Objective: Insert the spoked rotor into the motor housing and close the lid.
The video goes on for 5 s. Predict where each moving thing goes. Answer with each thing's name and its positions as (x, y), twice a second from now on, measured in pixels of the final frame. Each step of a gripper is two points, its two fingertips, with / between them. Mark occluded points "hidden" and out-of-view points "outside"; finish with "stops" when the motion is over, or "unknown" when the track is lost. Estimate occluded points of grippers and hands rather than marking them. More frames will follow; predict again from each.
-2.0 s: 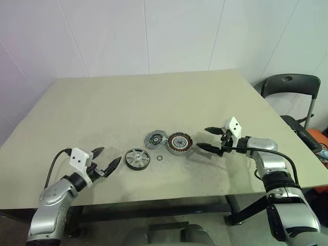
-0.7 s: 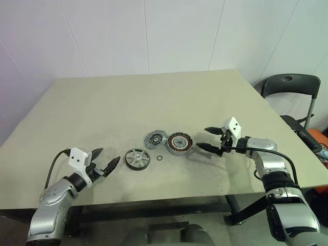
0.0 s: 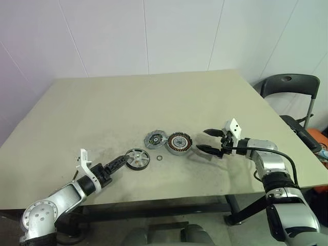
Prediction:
spoked rotor: (137, 159) (139, 160) (138, 160) (128, 157) (92, 144) (87, 157) stops
left gripper: (126, 158)/(129, 155) (134, 155)/(138, 151) (134, 162)/(137, 160) (122, 162)/(125, 159) (88, 151)/(90, 146) (92, 164)/(97, 153) (125, 160)/(130, 161) (141, 146)/(154, 159) (152, 150)/(164, 165) (155, 152)/(162, 162) (156, 159)/(157, 161)
right gripper: (203, 131)/(196, 146) (194, 131)/(190, 150) (194, 130)/(190, 149) (194, 129)/(188, 148) (192, 130)/(188, 149) (191, 130)/(186, 148) (190, 128)/(185, 147) (190, 127)/(185, 146) (192, 129)/(187, 148) stops

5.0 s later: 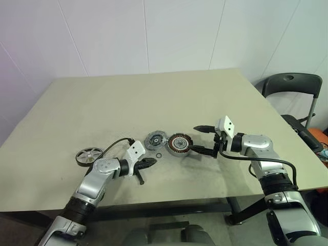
small metal ring: (159, 155) (159, 155) (160, 155) (161, 155) (161, 154) (159, 155) (136, 166) (134, 168) stops
left gripper: (156, 159)/(157, 161) (155, 160)/(161, 170) (154, 156)/(165, 171) (157, 155)/(164, 165) (160, 153)/(164, 160) (161, 153)/(162, 156) (138, 165)/(139, 168) (121, 159)/(134, 170) (100, 159)/(116, 169) (101, 162)/(116, 174) (101, 162)/(117, 175)
right gripper: (193, 128)/(188, 147) (193, 127)/(188, 146) (193, 127)/(188, 146) (194, 127)/(188, 146) (194, 127)/(188, 146) (194, 127)/(189, 145) (193, 126)/(188, 145) (188, 128)/(185, 147) (181, 132)/(184, 153) (180, 136)/(186, 156) (180, 140)/(186, 159)

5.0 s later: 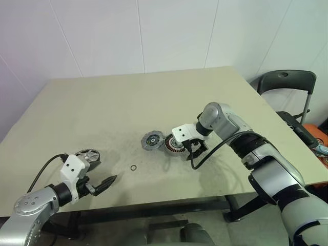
small metal ring: (133, 168) (133, 167) (133, 167) (133, 167) (134, 166) (134, 166) (134, 166) (134, 166) (137, 163) (154, 149) (166, 153)
motor housing with copper coils: (177, 145) (174, 150) (170, 156) (167, 160) stops
grey motor lid: (153, 140) (150, 144) (148, 148) stops
left gripper: (101, 162)/(117, 175) (100, 160)/(117, 173) (99, 158)/(116, 171) (101, 158)/(117, 171) (109, 159)/(124, 172) (123, 157)/(136, 171) (128, 158)/(140, 170) (132, 162)/(139, 170) (137, 160)/(140, 164) (155, 147)/(156, 150) (166, 150)/(168, 155)
right gripper: (180, 140)/(186, 159) (178, 147)/(181, 160) (175, 152)/(176, 165) (171, 153)/(173, 170) (162, 145)/(170, 167) (167, 134)/(172, 157) (177, 136)/(182, 158) (182, 137)/(184, 157) (182, 136)/(185, 155) (185, 135)/(187, 154) (187, 135)/(188, 154)

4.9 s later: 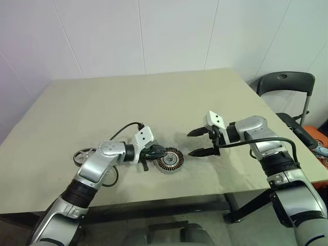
small metal ring: (165, 152) (170, 157) stops
left gripper: (166, 149)/(167, 154) (170, 155)/(172, 159) (171, 153)/(173, 158) (154, 143)/(161, 154) (138, 134)/(148, 149) (115, 140)/(130, 154) (111, 144)/(127, 157) (106, 148)/(120, 158) (98, 156)/(105, 158) (89, 164)/(90, 159) (88, 168)/(91, 158)
right gripper: (187, 135)/(188, 154) (187, 136)/(188, 155) (186, 136)/(187, 155) (181, 137)/(182, 153) (177, 138)/(178, 151) (168, 152)/(168, 155) (168, 155)/(168, 157) (168, 150)/(168, 156) (169, 142)/(171, 155) (170, 135)/(174, 155) (169, 132)/(172, 152)

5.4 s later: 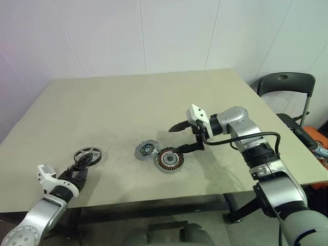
spoked rotor: (88, 156) (88, 156) (88, 157) (100, 156) (141, 150) (163, 149) (173, 154) (176, 158) (175, 158) (174, 159) (173, 159)
left gripper: (88, 168)/(93, 153) (86, 169)/(91, 152) (86, 165)/(87, 158) (98, 164)/(99, 160) (134, 158)/(137, 155) (154, 156)/(157, 153) (164, 160)/(167, 158) (167, 163)/(170, 161) (158, 160)/(163, 159) (145, 155)/(151, 155) (121, 148)/(135, 154)
right gripper: (168, 131)/(172, 151) (169, 131)/(172, 151) (168, 131)/(171, 151) (168, 130)/(171, 150) (192, 128)/(192, 146) (208, 133)/(207, 151) (208, 137)/(207, 156) (204, 138)/(203, 157) (200, 136)/(199, 154) (195, 134)/(194, 149) (184, 137)/(183, 145)

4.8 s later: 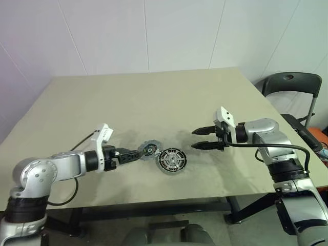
spoked rotor: (173, 159) (173, 159) (173, 159) (172, 160) (172, 160) (172, 160) (170, 157) (167, 156) (164, 156) (161, 155) (160, 152)
motor housing with copper coils: (172, 161) (172, 161) (172, 161) (172, 161) (171, 161) (171, 161) (169, 159) (166, 157) (164, 158) (161, 157) (161, 154)
grey motor lid: (150, 150) (150, 150) (150, 150) (150, 150) (149, 150) (149, 150) (153, 145) (159, 140) (166, 139) (171, 139) hidden
left gripper: (136, 152)/(144, 153) (115, 144)/(130, 153) (108, 141)/(124, 153) (110, 146)/(126, 159) (111, 147)/(127, 160) (112, 147)/(128, 160) (113, 146)/(130, 159) stops
right gripper: (192, 133)/(191, 146) (178, 143)/(177, 149) (170, 151)/(170, 154) (172, 147)/(177, 152) (176, 149)/(195, 163) (177, 154)/(195, 162) (177, 153)/(187, 162) (174, 152)/(179, 162) (169, 155)/(172, 164) (161, 155)/(163, 163) (157, 150)/(160, 159)

